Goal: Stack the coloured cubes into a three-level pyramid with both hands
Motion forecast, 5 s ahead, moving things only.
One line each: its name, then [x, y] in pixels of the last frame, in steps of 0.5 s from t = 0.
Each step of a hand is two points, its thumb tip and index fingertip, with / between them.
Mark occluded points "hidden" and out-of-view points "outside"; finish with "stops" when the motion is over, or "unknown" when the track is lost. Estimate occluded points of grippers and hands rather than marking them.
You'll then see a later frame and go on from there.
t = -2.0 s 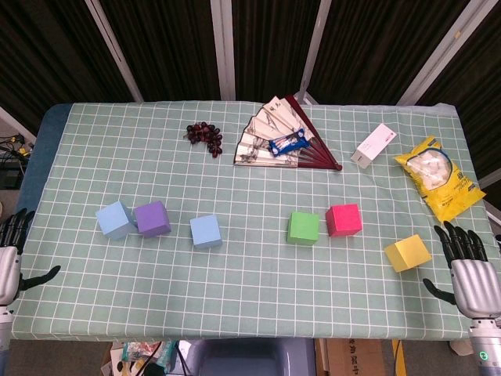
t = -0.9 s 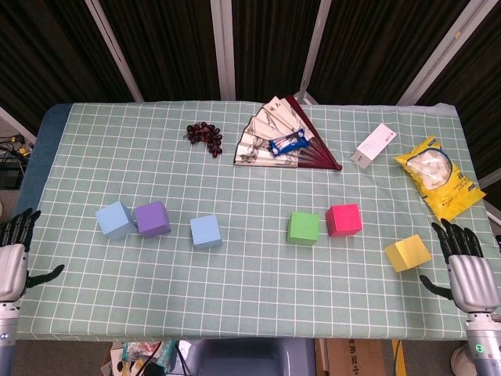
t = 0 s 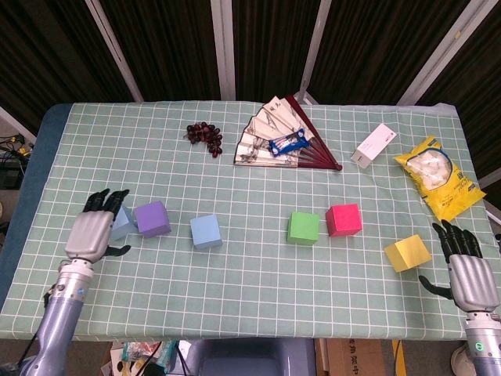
light blue cube: [206, 232] [206, 232] [206, 232] [206, 231] [213, 225] [233, 212] [243, 204] [248, 201] stops
left robot hand: [129, 247]/[128, 191] [190, 248]/[200, 197] [196, 248]/[204, 197] [205, 248]/[211, 199] [213, 239]/[219, 193] [230, 227]/[241, 181] [240, 218]/[252, 173] [244, 214]/[257, 170] [245, 213]/[259, 170] [243, 211]/[257, 169] [235, 209]/[248, 163]
right robot hand: [420, 277]/[433, 224] [423, 276]/[440, 224] [425, 277]/[441, 224] [424, 278]/[441, 226] [426, 279]/[442, 226] [428, 277]/[446, 225] stops

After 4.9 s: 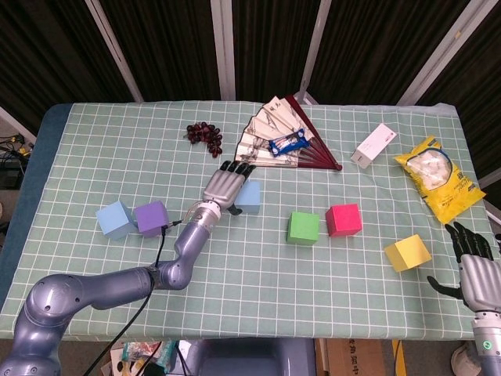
purple cube: [153, 219] [153, 219] [153, 219] [153, 219] [153, 219] [155, 216] [173, 204] [197, 192] [211, 194] [216, 194] [218, 197]
left robot hand: [241, 211]/[254, 166] [213, 201]/[222, 149] [168, 219]/[169, 167] [159, 228]/[159, 178] [153, 234]/[152, 185] [155, 230]/[153, 184] [172, 216]/[175, 171] [196, 204]/[204, 160] [209, 205]/[218, 163] [213, 205]/[225, 163] [215, 208]/[227, 166]

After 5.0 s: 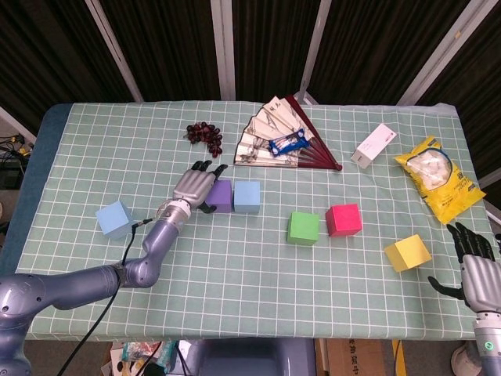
purple cube: [218, 197] [219, 196] [221, 196] [222, 196] [225, 196] [227, 196] stops
left robot hand: [215, 208]/[227, 166] [216, 206]/[228, 166] [218, 206]/[230, 165] [221, 206]/[232, 164] [223, 207]/[234, 165] [224, 207]/[236, 166] [225, 208]/[237, 167] [226, 208]/[238, 167] [226, 213]/[238, 170] [222, 213]/[233, 167] [199, 212]/[205, 161]

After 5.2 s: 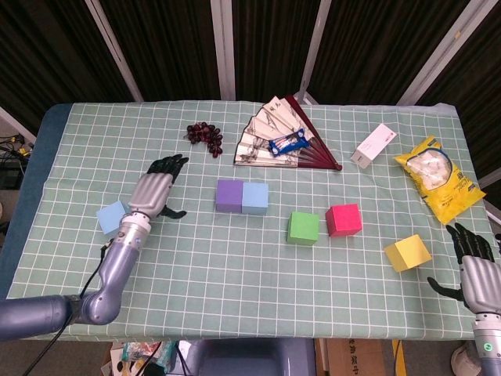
green cube: [303, 229] [303, 229] [303, 229] [303, 229] [303, 229] [303, 228] [302, 222] [298, 208] [293, 204] [288, 203] [285, 201]
left robot hand: [186, 212]/[188, 159] [155, 225]/[152, 168] [140, 217]/[133, 157] [133, 209]/[121, 148] [132, 207]/[119, 146] [132, 208]/[121, 148] [132, 208]/[121, 148] [130, 205]/[117, 145] [129, 203]/[115, 144] stops
right robot hand: [428, 278]/[447, 226] [415, 273]/[429, 220] [356, 260]/[353, 206] [296, 258]/[282, 208] [293, 250]/[281, 203] [302, 242]/[293, 196] [302, 234]/[294, 190] [299, 221]/[290, 176] [294, 216]/[284, 173] [288, 214]/[277, 172] [286, 213]/[274, 171]

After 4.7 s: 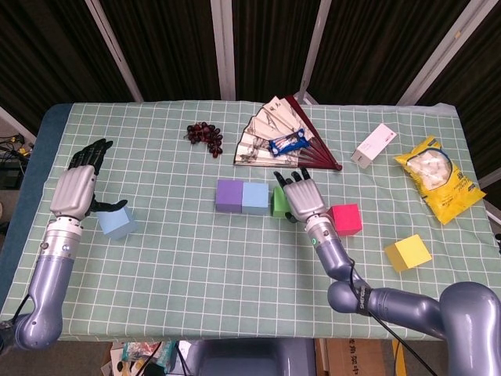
left robot hand: [126, 201]/[112, 142] [126, 201]/[112, 142] [126, 201]/[112, 142] [128, 201]/[114, 143] [128, 202]/[115, 143] [130, 205]/[118, 147] [133, 209]/[123, 152] [142, 214]/[137, 159] [163, 216]/[165, 168] [178, 220]/[186, 178] [184, 222]/[194, 185]
right robot hand: [287, 214]/[275, 172] [286, 212]/[274, 170] [285, 212]/[274, 170] [284, 211]/[273, 170] [287, 215]/[275, 174] [305, 226]/[293, 182] [341, 237]/[337, 188] [371, 241]/[374, 190] [380, 239]/[387, 188] [381, 235]/[391, 184] [382, 234]/[392, 182]

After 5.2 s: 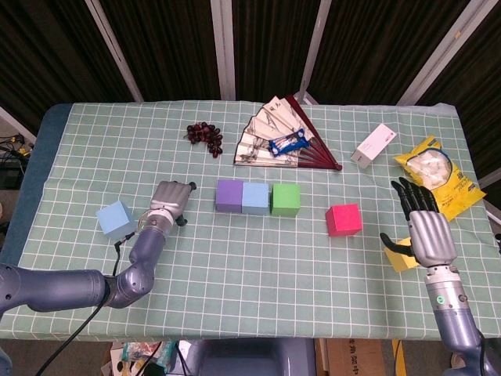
left robot hand: [186, 222]/[195, 186] [193, 225]/[204, 190] [199, 229]/[210, 195] [202, 229]/[213, 196] [205, 230]/[216, 196] [208, 230]/[219, 196] [208, 230]/[219, 196] [200, 227]/[211, 193] [192, 218]/[199, 172] [166, 204]/[160, 146] [132, 210]/[114, 150]
right robot hand: [381, 233]/[392, 182] [382, 233]/[394, 180] [383, 232]/[395, 179] [383, 231]/[395, 179] [384, 231]/[396, 179] [383, 231]/[396, 180] [383, 232]/[396, 181] [383, 233]/[395, 182] [383, 234]/[395, 183] [381, 238]/[390, 187] [379, 241]/[385, 190]

